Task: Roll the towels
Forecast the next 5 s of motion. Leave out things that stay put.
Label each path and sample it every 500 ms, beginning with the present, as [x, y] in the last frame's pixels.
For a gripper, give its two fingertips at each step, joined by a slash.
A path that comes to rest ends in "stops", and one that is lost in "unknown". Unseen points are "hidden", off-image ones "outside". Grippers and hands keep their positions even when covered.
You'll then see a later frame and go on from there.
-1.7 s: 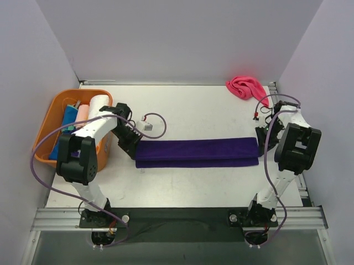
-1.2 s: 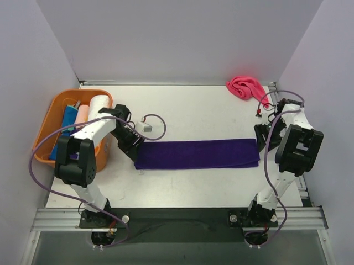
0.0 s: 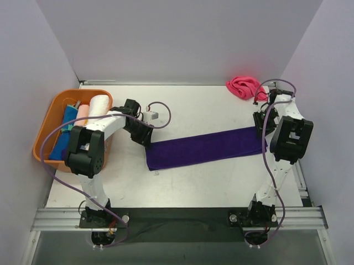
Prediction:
purple towel: [206, 149] [206, 149] [206, 149] [206, 149] [210, 148] [205, 149] [196, 150] [193, 150] [193, 150] stops
robot's left gripper: [147, 146]/[151, 148] [148, 147]/[152, 149] [147, 146]/[154, 149] [147, 144]/[154, 149] [146, 143]/[153, 147] [146, 142]/[153, 147] [144, 139]/[153, 142] [142, 139]/[152, 142] [142, 142]/[151, 144] [160, 153]/[163, 155] [164, 135]/[165, 136]
robot's right gripper: [257, 138]/[261, 138] [261, 150]/[264, 150] [264, 138]/[271, 139] [258, 142]/[266, 143] [262, 142]/[263, 142] [240, 132]/[242, 132] [210, 145]/[211, 145] [200, 146]/[201, 146] [192, 149]/[198, 148] [220, 135]/[222, 135] [213, 167]/[215, 167]

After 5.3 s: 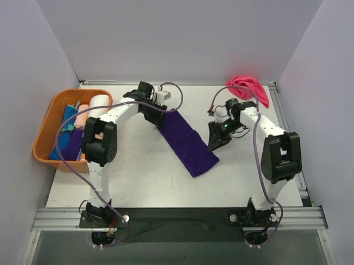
robot's left gripper: [159, 123]/[164, 126] [165, 133]/[169, 135] [171, 123]/[176, 126] [164, 122]/[170, 131] [183, 169]/[181, 177] [184, 179]/[184, 181] [182, 189]/[182, 189] [186, 158]/[186, 158] [180, 152]/[180, 152] [177, 149]/[178, 150] [158, 142]/[161, 148]
robot's right gripper: [208, 150]/[211, 150] [210, 162]/[212, 162] [199, 172]/[203, 173] [201, 149]/[205, 149] [193, 164]/[195, 164] [193, 164]/[195, 164] [195, 152]/[199, 152] [200, 143]/[206, 143] [199, 143]/[203, 143] [191, 158]/[194, 159] [191, 158]/[193, 159]

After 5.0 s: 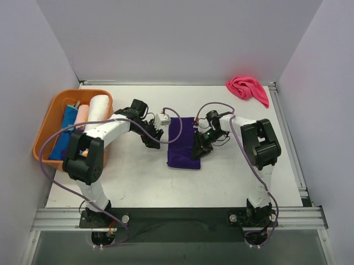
purple towel: [184, 144] [184, 144] [184, 144] [183, 144] [178, 148] [177, 149] [177, 148] [178, 147] [181, 150] stops
robot's left gripper: [158, 142]/[161, 148] [182, 157]/[180, 167] [182, 164]/[181, 165] [181, 164]/[181, 165] [177, 169]/[178, 169] [177, 169]/[177, 169] [177, 168]/[177, 168] [174, 162]/[174, 162] [163, 138]/[164, 139] [151, 117]/[153, 119] [172, 152]/[170, 162]
robot's right gripper: [191, 158]/[193, 159] [190, 159]/[193, 159] [191, 158]/[194, 159] [217, 130]/[224, 129] [205, 163]/[212, 151] [184, 174]/[186, 161] [182, 174]/[183, 164] [179, 168]/[180, 166] [184, 170]/[185, 169] [182, 168]/[183, 168] [180, 168]/[181, 169]

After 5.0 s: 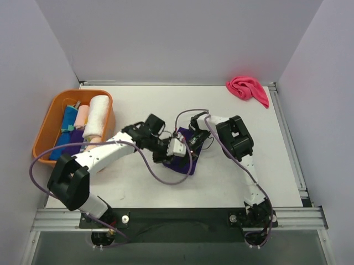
robot's left gripper: [172, 152]/[170, 162] [179, 163]/[177, 168] [180, 165]/[180, 167] [180, 160]/[180, 160] [181, 158]/[181, 158] [182, 157]/[182, 157] [182, 156]/[182, 156] [175, 155]/[176, 156] [160, 127]/[164, 130] [148, 110]/[153, 119] [164, 154]/[163, 167]
robot's right gripper: [180, 168]/[181, 169] [181, 167]/[182, 168] [189, 151]/[192, 153] [218, 140]/[223, 139] [206, 164]/[211, 156] [187, 168]/[190, 152] [187, 160]/[188, 156] [184, 162]/[184, 159] [185, 166]/[186, 164] [185, 166]/[185, 164] [182, 167]/[183, 166]

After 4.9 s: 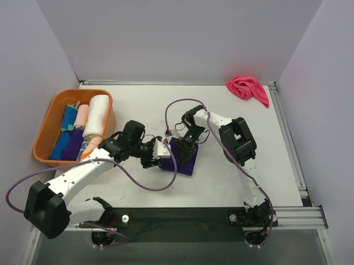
robot's left gripper: [162, 152]/[162, 164] [174, 160]/[171, 172] [174, 161]/[174, 166] [175, 165]/[175, 168] [176, 168]/[176, 171] [177, 168]/[177, 170] [178, 166]/[177, 168] [177, 165]/[177, 165] [176, 166]/[176, 166] [174, 166]/[175, 166] [167, 159]/[170, 159]
robot's right gripper: [182, 167]/[182, 166] [182, 166]/[182, 166] [182, 166]/[182, 166] [187, 152]/[191, 151] [181, 155]/[185, 154] [185, 140]/[193, 139] [213, 116]/[220, 115] [206, 147]/[210, 140] [185, 166]/[187, 154] [180, 170]/[181, 159] [177, 163]/[177, 160]

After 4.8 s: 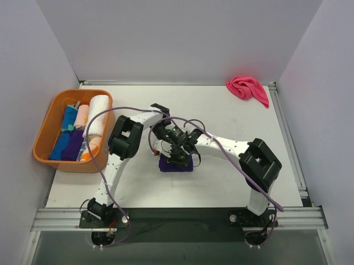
purple towel: [176, 160] [175, 158] [174, 158] [173, 164] [173, 165] [174, 166] [174, 165] [172, 159] [170, 154] [169, 152] [168, 151]
robot's left gripper: [171, 164]/[173, 164] [153, 120]/[157, 123] [127, 104]/[134, 108] [151, 137]/[154, 152] [168, 163]/[164, 178] [173, 164]/[170, 174] [173, 169]/[172, 172] [173, 159]/[173, 160] [170, 152]/[170, 153] [168, 149]/[168, 149] [167, 148]/[168, 148]
robot's right gripper: [179, 165]/[180, 163] [177, 164]/[177, 161] [176, 163]/[176, 161] [174, 167]/[175, 167] [174, 167]/[175, 167] [174, 167]/[175, 167] [181, 149]/[184, 149] [203, 137]/[209, 135] [189, 150]/[196, 148] [179, 152]/[186, 150] [178, 151]/[179, 151]

